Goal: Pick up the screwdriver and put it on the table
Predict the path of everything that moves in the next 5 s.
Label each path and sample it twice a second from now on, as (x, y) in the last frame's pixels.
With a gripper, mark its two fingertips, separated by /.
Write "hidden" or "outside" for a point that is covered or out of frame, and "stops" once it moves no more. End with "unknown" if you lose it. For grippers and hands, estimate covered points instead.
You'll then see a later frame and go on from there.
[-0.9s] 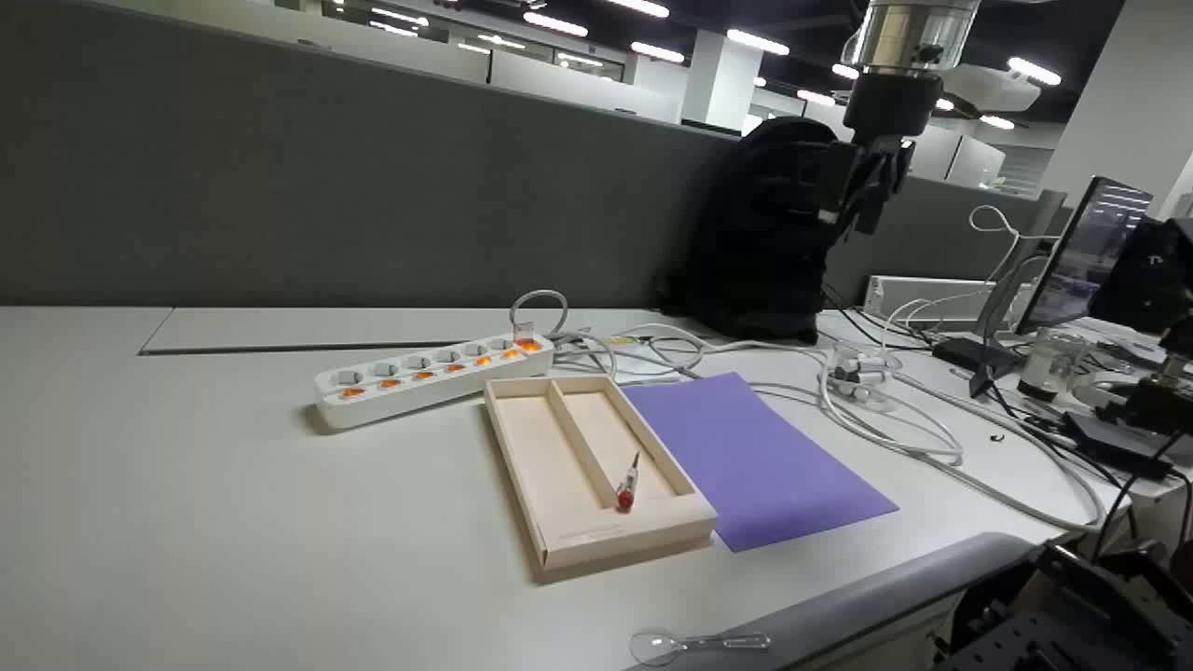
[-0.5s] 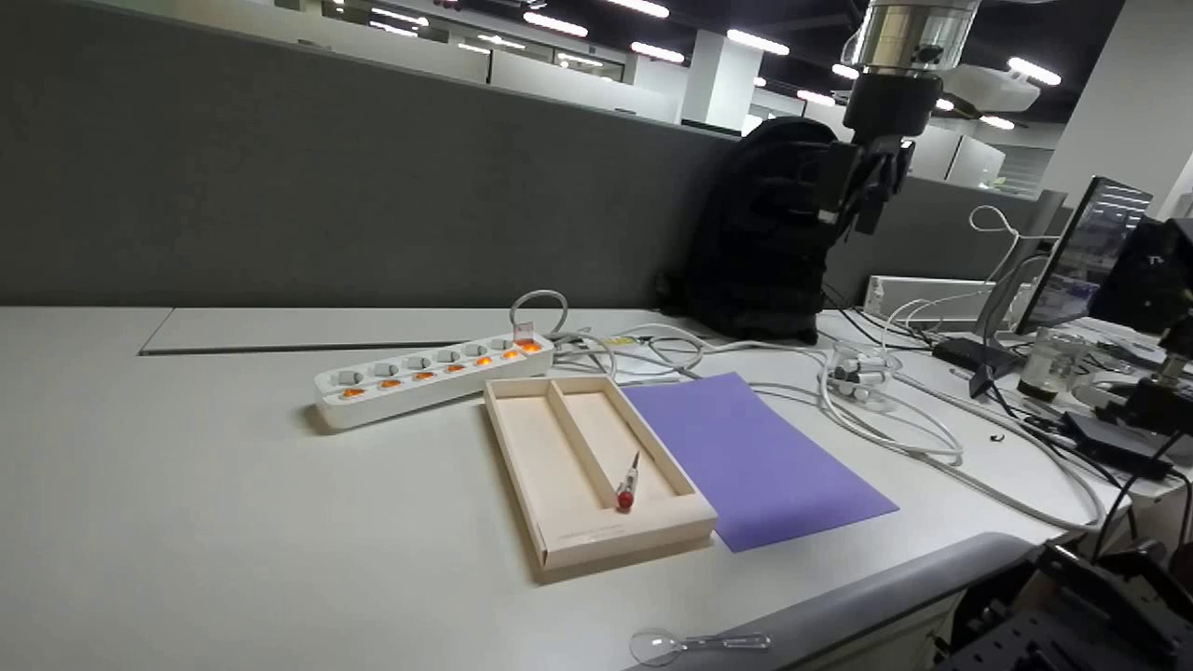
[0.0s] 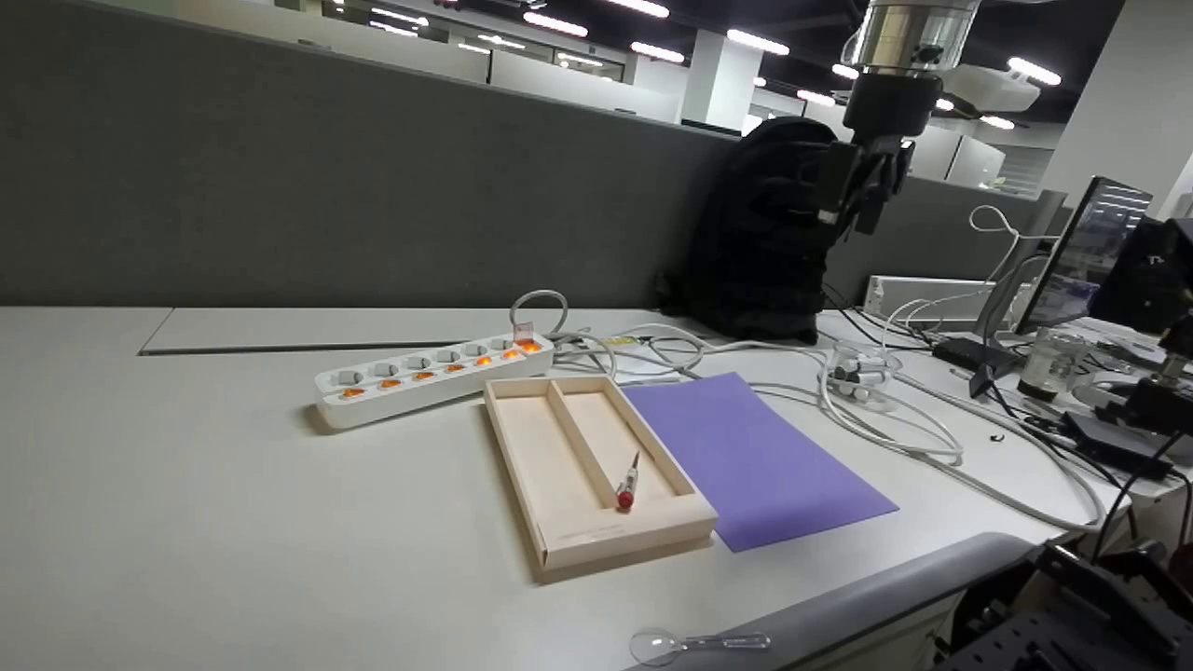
gripper: (861, 233)/(827, 244) (827, 271)/(796, 288) (774, 332)/(740, 359) (735, 371)/(684, 398) (735, 374)/(682, 401) (739, 385)/(671, 405) (703, 456)/(621, 472) (669, 523)/(582, 529) (642, 510)/(555, 511) (645, 479)/(562, 477) (638, 472)/(595, 471)

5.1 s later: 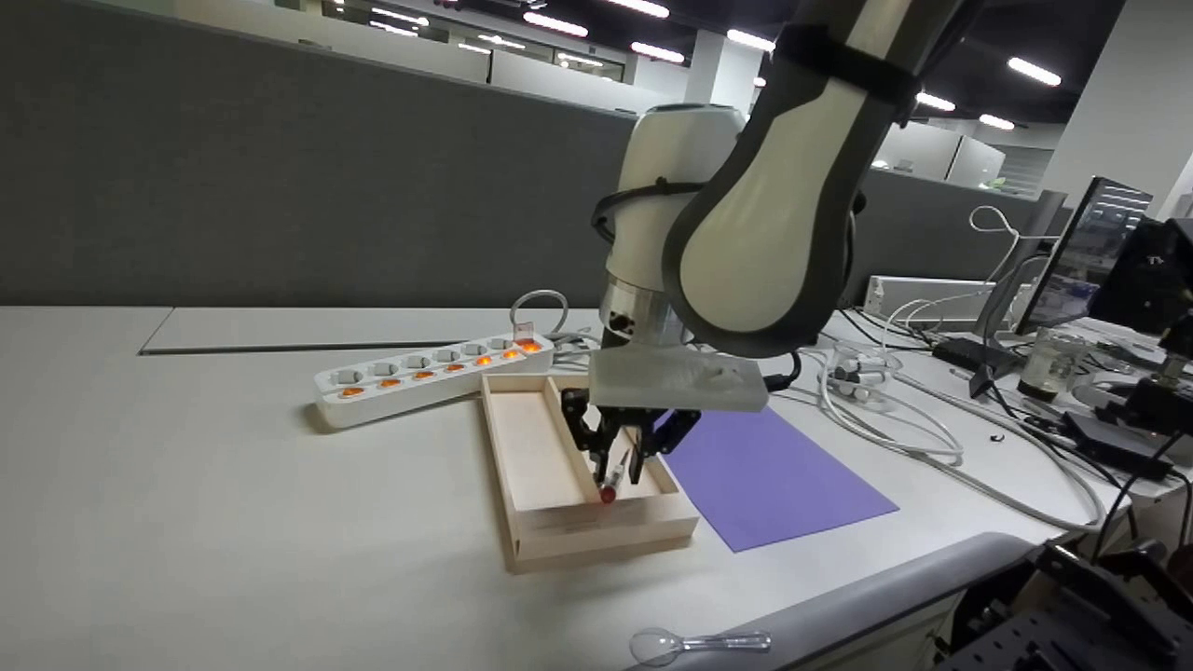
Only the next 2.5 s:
red-capped screwdriver: (615, 477) (612, 476) (640, 451) (676, 420) (712, 390) (710, 447)
gripper: (632, 475)/(601, 474) (620, 475)/(604, 475) (624, 386)/(609, 387) (691, 320)/(676, 319) (721, 382)/(707, 381) (721, 446)/(707, 443)

